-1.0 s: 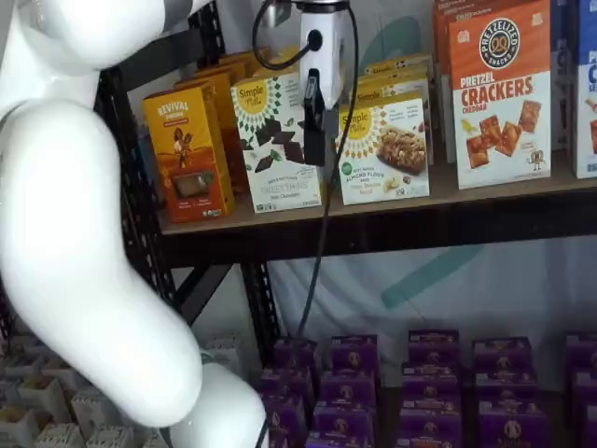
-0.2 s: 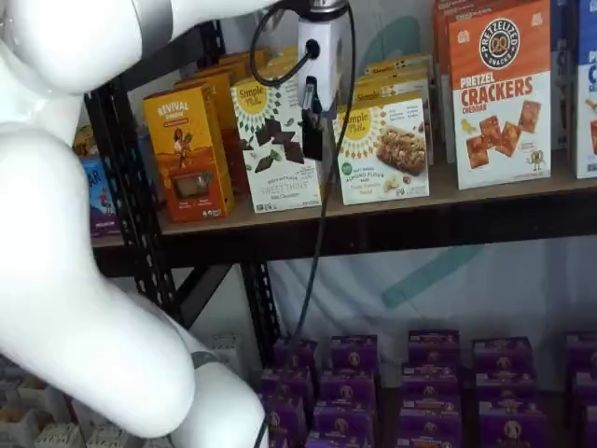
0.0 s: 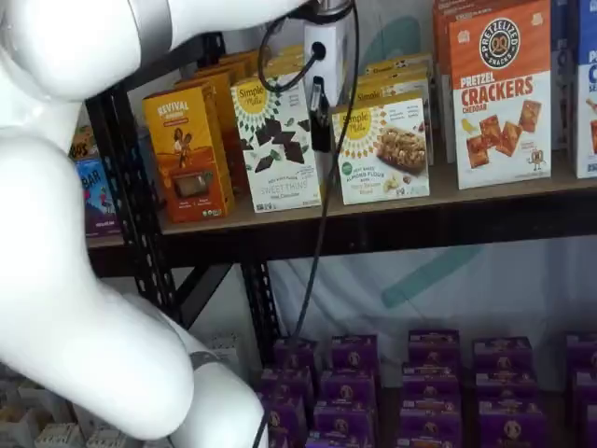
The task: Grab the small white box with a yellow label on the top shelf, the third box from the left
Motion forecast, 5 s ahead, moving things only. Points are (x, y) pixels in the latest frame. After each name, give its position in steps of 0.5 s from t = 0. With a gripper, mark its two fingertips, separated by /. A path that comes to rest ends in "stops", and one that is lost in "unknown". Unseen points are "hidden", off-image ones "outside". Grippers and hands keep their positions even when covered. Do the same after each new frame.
small white and yellow snack bar box: (382, 149) (382, 149) (382, 149) (382, 149) (381, 149) (381, 149) (381, 149) (380, 150) (378, 150) (370, 150) (360, 156)
gripper: (324, 148)/(336, 105) (358, 139)/(364, 94) (369, 138)/(375, 102) (366, 140)/(372, 109) (365, 145)/(371, 120) (366, 148)/(372, 126) (368, 148)/(372, 130) (368, 146)/(372, 133) (366, 146)/(369, 133) (361, 145)/(364, 134) (345, 140)/(349, 129)

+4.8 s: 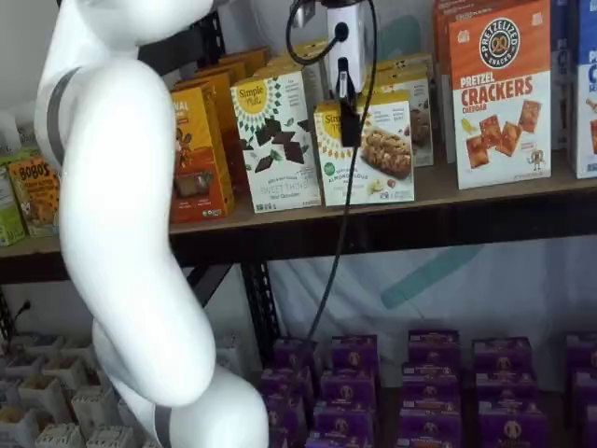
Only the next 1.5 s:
small white and yellow snack bar box: (366, 150) (351, 165) (337, 180) (323, 195)
gripper: (352, 141)/(356, 130) (333, 147)/(338, 135) (314, 169)/(320, 157) (306, 189)/(312, 176)

